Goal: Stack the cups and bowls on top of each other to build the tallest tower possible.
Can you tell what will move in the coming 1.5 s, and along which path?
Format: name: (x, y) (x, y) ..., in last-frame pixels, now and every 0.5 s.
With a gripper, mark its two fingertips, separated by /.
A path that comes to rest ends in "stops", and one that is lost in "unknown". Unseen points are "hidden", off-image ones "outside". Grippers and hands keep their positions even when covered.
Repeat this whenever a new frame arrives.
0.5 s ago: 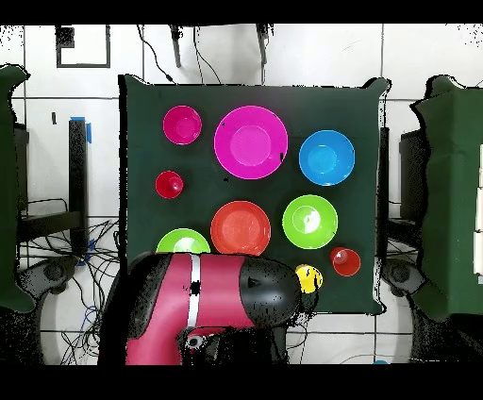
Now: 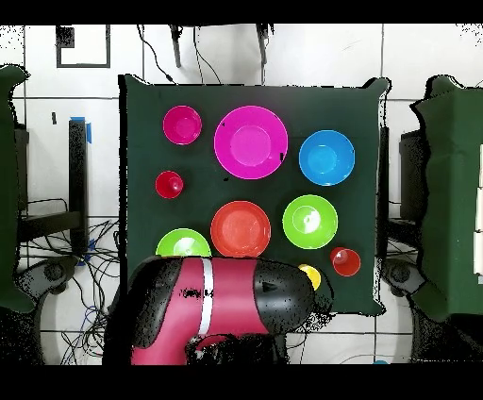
robot gripper: (198, 312)/(228, 312) (187, 302)/(217, 302) (173, 294)/(203, 294) (159, 290)/(190, 290)

